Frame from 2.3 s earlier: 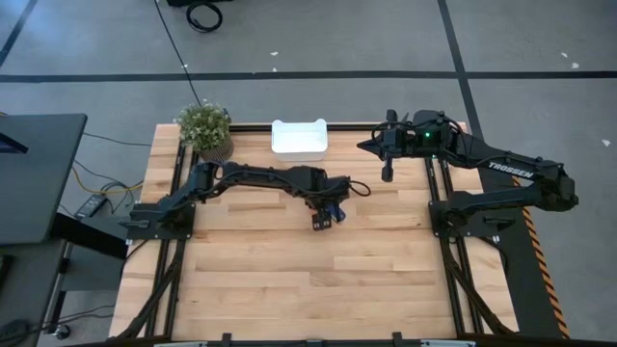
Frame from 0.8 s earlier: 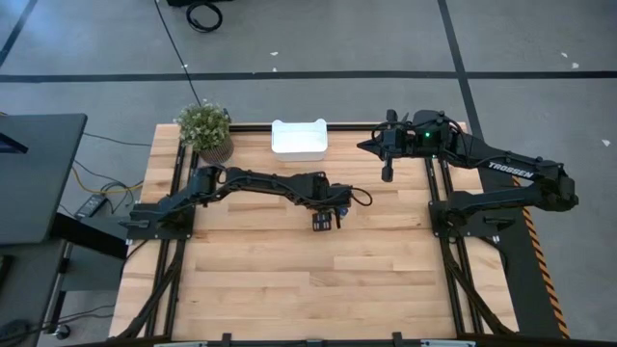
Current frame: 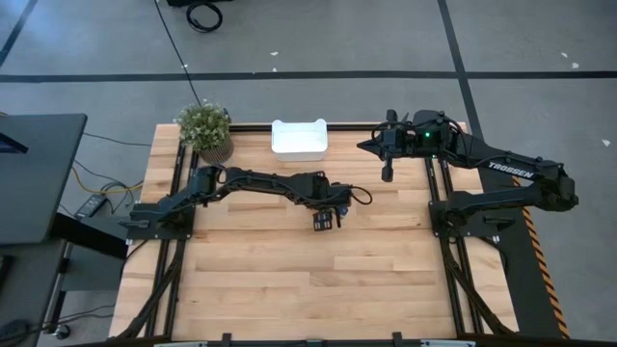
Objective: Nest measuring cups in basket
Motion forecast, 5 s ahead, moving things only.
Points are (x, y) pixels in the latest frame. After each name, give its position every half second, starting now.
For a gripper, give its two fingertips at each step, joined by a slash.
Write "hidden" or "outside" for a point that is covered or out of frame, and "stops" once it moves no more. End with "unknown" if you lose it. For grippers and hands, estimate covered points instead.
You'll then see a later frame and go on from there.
robot's right gripper: (357, 146)/(357, 145) (357, 146)/(357, 145) (356, 145)/(357, 144) (356, 142)/(356, 141) (364, 166)/(363, 166) (375, 183)/(375, 182) (377, 184)/(377, 184) (377, 184)/(377, 184) (378, 186)/(378, 185) (383, 185)/(383, 185) (385, 184)/(385, 184)

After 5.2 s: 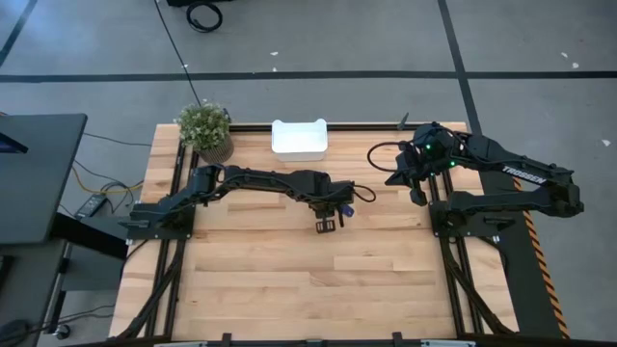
robot's right gripper: (385, 185)/(385, 184) (388, 186)/(387, 185) (388, 186)/(387, 185) (388, 186)/(387, 185) (389, 185)/(389, 185) (403, 196)/(403, 196) (399, 194)/(398, 192) (387, 184)/(386, 183) (375, 171)/(375, 170) (370, 161)/(369, 160) (369, 158)/(369, 157)

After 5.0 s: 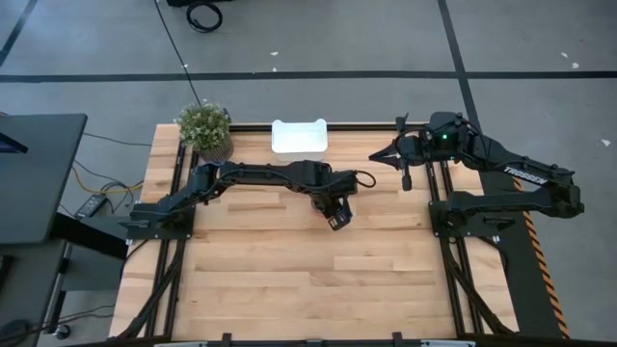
robot's left gripper: (333, 208)/(335, 212) (330, 203)/(333, 208) (325, 203)/(334, 217) (323, 203)/(332, 221) (321, 202)/(330, 220) (322, 197)/(330, 215) (324, 197)/(333, 215) stops
robot's right gripper: (369, 158)/(369, 157) (369, 158)/(369, 157) (369, 158)/(369, 156) (369, 158)/(369, 156) (369, 158)/(369, 156) (369, 158)/(369, 156) (369, 158)/(369, 156) (369, 158)/(369, 156) (369, 158)/(369, 156) (368, 163)/(368, 162) (367, 185)/(367, 184)

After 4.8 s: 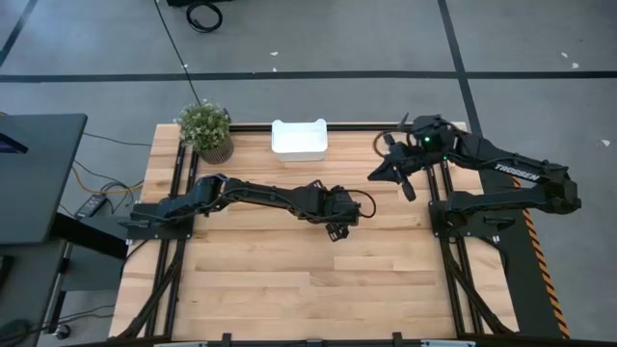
robot's left gripper: (327, 199)/(337, 216) (327, 198)/(337, 215) (339, 197)/(350, 214) (346, 198)/(357, 215) (329, 211)/(334, 230) (329, 210)/(334, 228) (329, 210)/(334, 229) (329, 209)/(335, 228) (326, 202)/(332, 221) (324, 205)/(329, 223) (330, 204)/(336, 223)

